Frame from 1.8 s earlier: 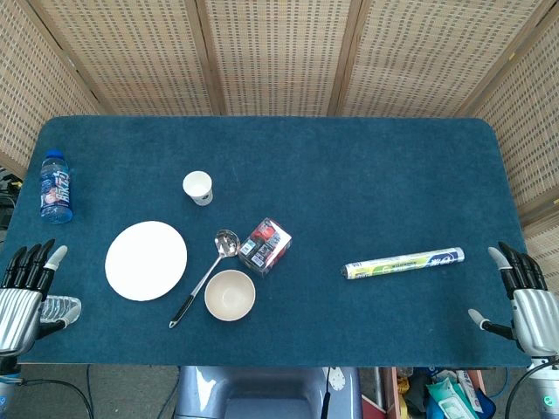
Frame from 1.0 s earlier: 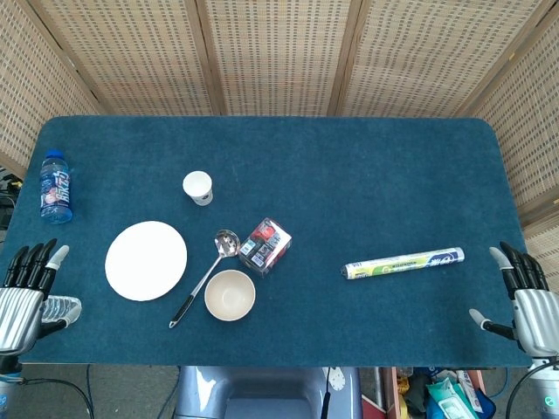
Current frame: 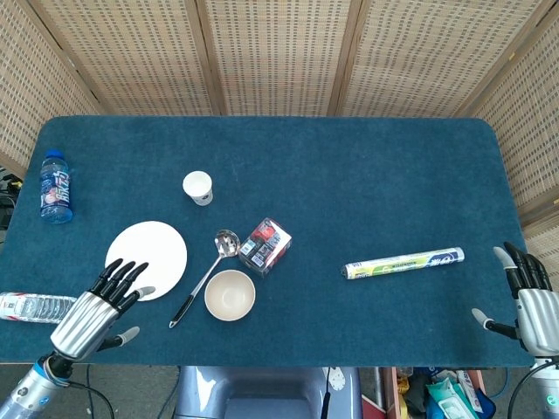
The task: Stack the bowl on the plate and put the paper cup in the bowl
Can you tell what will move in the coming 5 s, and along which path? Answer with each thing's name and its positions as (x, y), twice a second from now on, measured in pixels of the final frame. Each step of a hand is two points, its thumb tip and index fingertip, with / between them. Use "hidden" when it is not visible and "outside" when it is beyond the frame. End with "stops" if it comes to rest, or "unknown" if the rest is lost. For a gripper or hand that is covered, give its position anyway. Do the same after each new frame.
beige bowl: (230, 295) (230, 295) (230, 295) (230, 295) (230, 295) (233, 292) (212, 276) (179, 259) (146, 248) (143, 252) (141, 254)
left robot hand: (138, 329)/(154, 289) (161, 319)/(178, 293) (181, 313)/(196, 289) (195, 313)/(209, 290) (205, 314)/(219, 295) (214, 309)/(224, 294) (193, 296)/(203, 281) (163, 281)/(171, 265) (135, 272)/(141, 256) (132, 274)/(137, 257) (129, 279)/(137, 255)
right robot hand: (473, 310)/(494, 248) (474, 310)/(495, 248) (477, 309)/(500, 247) (479, 308)/(504, 246) (483, 307)/(510, 246) (486, 307)/(515, 245) (486, 307)/(516, 245) (485, 308)/(513, 246) stops

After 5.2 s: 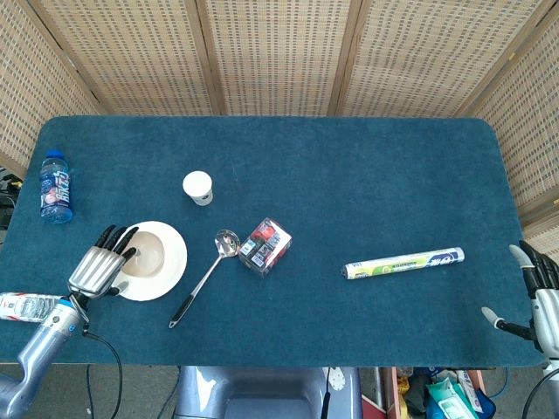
white paper cup: (198, 188) (198, 188) (198, 188) (198, 188) (198, 188) (198, 188) (195, 186) (193, 184) (166, 201) (128, 232) (118, 242)
left robot hand: (128, 284)/(137, 251) (115, 263)/(129, 217) (143, 228)/(152, 196) (169, 203)/(176, 179) (181, 201)/(187, 180) (186, 202)/(192, 182) (190, 202)/(197, 182) (187, 199)/(192, 181) (156, 219)/(161, 198) (116, 250)/(121, 228) (106, 259)/(111, 238)
right robot hand: (482, 308)/(510, 246) (480, 308)/(505, 246) (480, 307)/(505, 245) (484, 304)/(511, 243) (489, 303)/(518, 243) (493, 301)/(525, 242) (498, 301)/(529, 242) (496, 302)/(527, 242) stops

